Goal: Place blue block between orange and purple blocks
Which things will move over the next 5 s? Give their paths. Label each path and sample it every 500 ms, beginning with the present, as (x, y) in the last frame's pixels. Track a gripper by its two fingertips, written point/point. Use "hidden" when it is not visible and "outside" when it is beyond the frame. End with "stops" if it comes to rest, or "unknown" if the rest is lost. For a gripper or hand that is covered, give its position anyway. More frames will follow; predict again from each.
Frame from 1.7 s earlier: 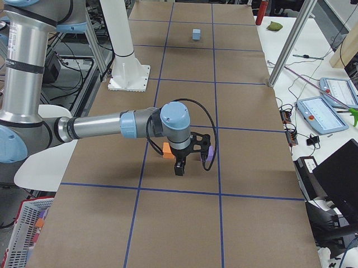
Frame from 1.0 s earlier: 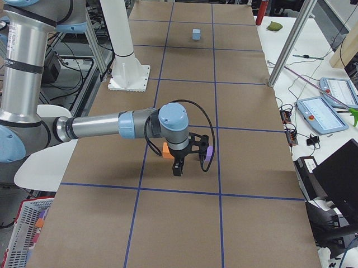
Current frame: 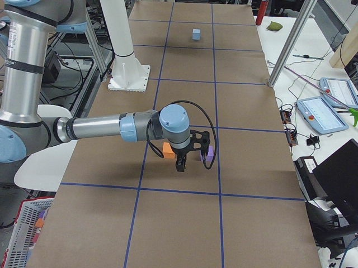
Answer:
light blue block: (196, 34) (196, 34) (196, 34) (196, 34) (196, 34) (196, 34) (196, 34) (197, 35) (197, 36) (196, 39) (193, 54)
robot's left gripper: outside/(195, 3) (197, 10)/(197, 14) (200, 21)/(199, 27) (199, 26)/(199, 31) (196, 29)/(195, 35) (194, 32)/(193, 38) (194, 32)/(193, 38) (194, 33)/(193, 39) (195, 34)/(194, 37) (197, 32)/(196, 35) (188, 57)/(188, 61)
robot's right gripper: (186, 148)/(183, 167) (185, 146)/(183, 166) (184, 148)/(182, 168) (184, 148)/(182, 167) (185, 148)/(183, 168) (185, 149)/(183, 168) (185, 149)/(183, 169) (184, 150)/(183, 169) (184, 150)/(183, 169) (186, 147)/(186, 166) (189, 141)/(190, 160)

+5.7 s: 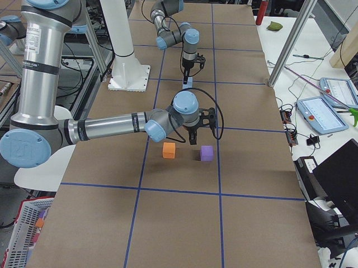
light blue block: (187, 83) hidden hidden hidden (190, 90) (190, 90) (190, 90) (190, 90) (192, 93) (195, 96) (197, 100)
robot's left gripper: (185, 81)/(184, 85) (187, 85)/(186, 89) (188, 83)/(187, 90) (195, 73)/(195, 81) (200, 51)/(201, 57) (200, 45)/(201, 50) stops
robot's right gripper: (194, 123)/(194, 140) (202, 102)/(201, 118) (202, 91)/(199, 105) (198, 83)/(195, 96) (193, 78)/(188, 88) (193, 80)/(187, 89) (193, 82)/(188, 91) (192, 84)/(187, 93) (191, 85)/(187, 94) (194, 86)/(191, 92) (199, 97)/(196, 103)

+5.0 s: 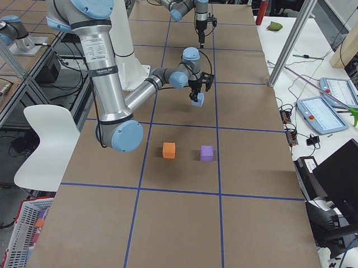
light blue block: (197, 99) (194, 119) (191, 134) (189, 140) (187, 147) (186, 150) stops
robot's left gripper: (199, 45)/(201, 50) (199, 45)/(201, 50) (199, 45)/(201, 50) (199, 45)/(200, 50) (199, 45)/(201, 50) (199, 45)/(201, 50) (199, 45)/(200, 50) (199, 45)/(200, 50) (199, 44)/(200, 49) (199, 41)/(200, 46) (200, 29)/(200, 34)
robot's right gripper: (198, 96)/(196, 102) (197, 117)/(196, 124) (190, 130)/(188, 137) (189, 139)/(186, 146) (187, 144)/(185, 151) (187, 146)/(185, 153) (187, 147)/(185, 154) (188, 145)/(185, 155) (189, 138)/(186, 151) (196, 132)/(192, 147) (202, 148)/(200, 165)

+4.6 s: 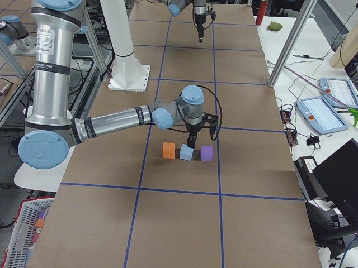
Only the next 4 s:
robot's left gripper: (199, 40)/(200, 45) (201, 27)/(200, 32) (205, 5)/(202, 11) outside/(199, 0) stops
robot's right gripper: (197, 133)/(193, 148) (202, 151)/(200, 168) (200, 159)/(197, 178) (201, 155)/(199, 174) (202, 151)/(203, 169) (201, 152)/(202, 170) (204, 151)/(206, 169) (203, 150)/(203, 169) (201, 151)/(201, 170)

